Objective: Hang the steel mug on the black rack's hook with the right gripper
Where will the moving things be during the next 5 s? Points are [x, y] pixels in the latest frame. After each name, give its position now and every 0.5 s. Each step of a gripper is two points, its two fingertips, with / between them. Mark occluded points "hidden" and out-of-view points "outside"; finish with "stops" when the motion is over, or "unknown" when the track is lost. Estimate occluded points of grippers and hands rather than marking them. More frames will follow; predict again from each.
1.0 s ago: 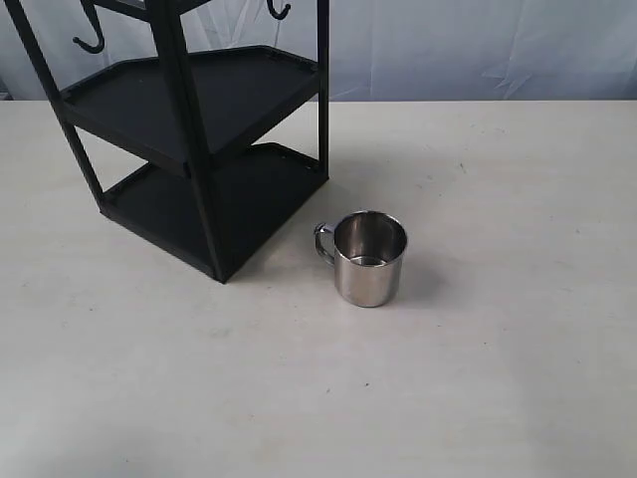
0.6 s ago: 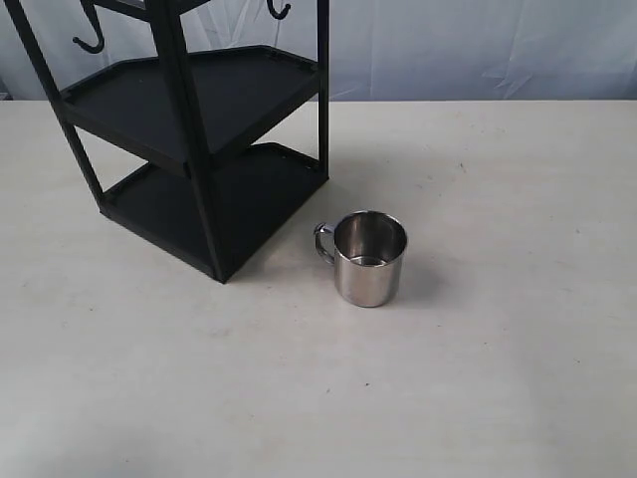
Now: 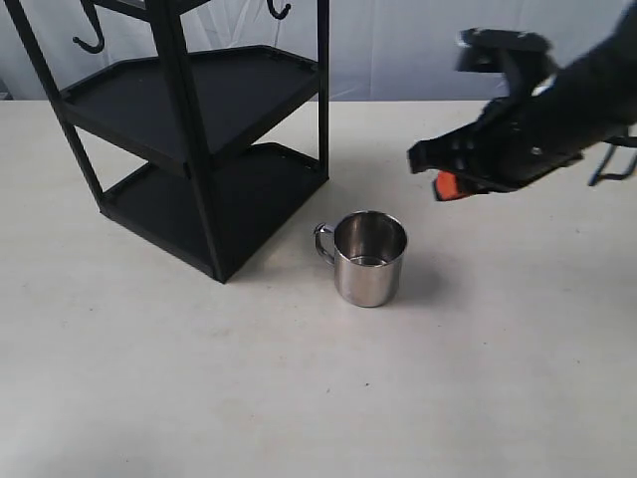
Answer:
steel mug: [366, 258] [366, 258] [343, 260] [234, 204] [124, 148] [41, 105] [62, 117] [67, 119] [93, 113] [101, 112] [104, 112]
robot's right gripper: [440, 189]/[449, 189] [384, 237]/[419, 234] [377, 254]/[379, 254] [203, 295]/[206, 297] [74, 189]/[77, 192] [104, 130]/[107, 133] [119, 156]/[122, 159] [112, 156]/[129, 171] [83, 143]/[131, 178] [57, 104]/[114, 138] [82, 212]/[99, 211]

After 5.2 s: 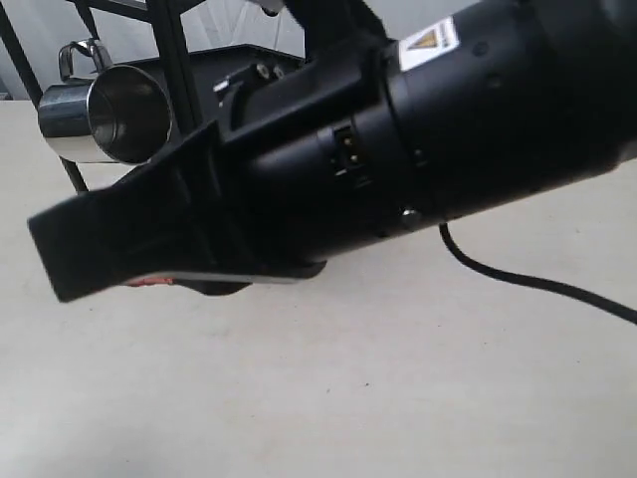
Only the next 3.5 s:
robot's right gripper: [99, 250]/[101, 250] [283, 79]/[284, 79] [565, 221]/[566, 220] outside outside stops

